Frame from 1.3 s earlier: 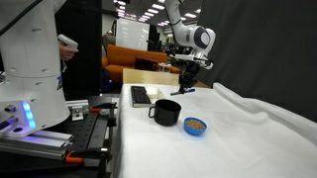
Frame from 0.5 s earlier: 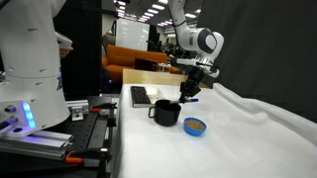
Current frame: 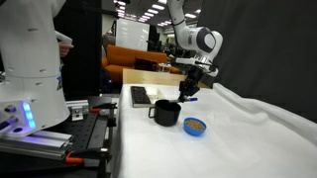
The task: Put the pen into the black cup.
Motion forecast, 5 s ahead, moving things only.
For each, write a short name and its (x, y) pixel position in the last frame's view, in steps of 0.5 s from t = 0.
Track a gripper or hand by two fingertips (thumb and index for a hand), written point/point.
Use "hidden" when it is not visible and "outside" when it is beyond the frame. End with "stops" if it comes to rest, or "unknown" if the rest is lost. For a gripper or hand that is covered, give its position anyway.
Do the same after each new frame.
pen with blue cap: (183, 100) (188, 94) (192, 87) (197, 81) (206, 75) (212, 71) (210, 72) (210, 72) (208, 72) (206, 73) (204, 74)
white VR controller: (62, 41) (67, 37) (73, 34) (76, 30) (72, 29) (69, 28) (69, 28) (71, 30) (64, 31) (57, 31) (58, 32)
human hand: (60, 40)/(74, 46) (68, 35)/(79, 41) (75, 31)/(85, 35) (80, 28)/(88, 30) (76, 26)/(83, 27) (73, 25)/(80, 26) (71, 27)/(81, 29) (70, 28)/(83, 33) (63, 29)/(75, 34) (57, 30)/(68, 34) (57, 31)/(69, 36)
gripper: (182, 102)/(180, 101) (184, 99)/(183, 99) (190, 91)/(188, 90) (197, 81)/(195, 81) (206, 73)/(203, 73) (212, 72)/(210, 72) (209, 74)/(207, 74) (209, 74)/(207, 74) (207, 74)/(206, 74) (204, 75)/(203, 75) (203, 76)/(201, 76)

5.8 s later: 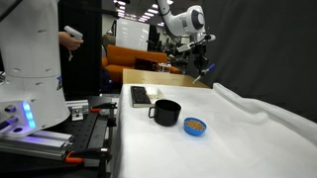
pen with blue cap: (204, 74) (204, 74) (207, 78) (207, 83) (202, 87) (198, 91) (197, 92) (197, 92) (191, 96) (182, 100) (179, 100)
white VR controller: (72, 36) (65, 35) (59, 34) hidden hidden hidden hidden (53, 34) hidden hidden (51, 41)
human hand: (70, 34)/(83, 41) (63, 33)/(76, 40) (58, 33)/(70, 38) outside outside outside outside (53, 34)/(64, 39) outside outside outside
gripper: (203, 76)/(201, 76) (203, 76)/(201, 76) (206, 79)/(204, 79) (206, 86)/(205, 86) (199, 92)/(198, 91) (196, 93)/(195, 93) (196, 92)/(195, 92) (196, 92)/(195, 91) (189, 98)/(188, 98) (180, 103)/(179, 102) (177, 102)/(176, 102)

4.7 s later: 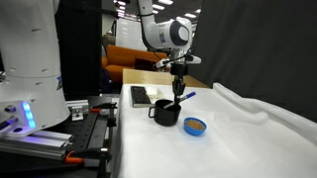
pen with blue cap: (180, 100) (178, 100) (177, 103) (177, 103) (177, 103) (177, 103) (175, 105) (172, 108) stops
white VR controller: hidden (51, 41) (51, 43) (51, 43) (52, 43) (53, 43) (53, 44) (53, 44) (54, 43) (59, 40) (61, 35)
human hand: outside outside outside outside (52, 44)/(65, 48) (54, 44)/(66, 50) (54, 45)/(67, 51) (54, 45)/(67, 52) (54, 44)/(67, 49) (60, 41)/(73, 47) (62, 36)/(76, 41)

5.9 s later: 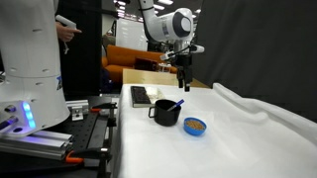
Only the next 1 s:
human hand: (64, 25)/(81, 32) (67, 21)/(85, 27) (60, 25)/(75, 30)
gripper: (187, 91)/(181, 88) (190, 83)/(183, 81) (188, 79)/(181, 77)

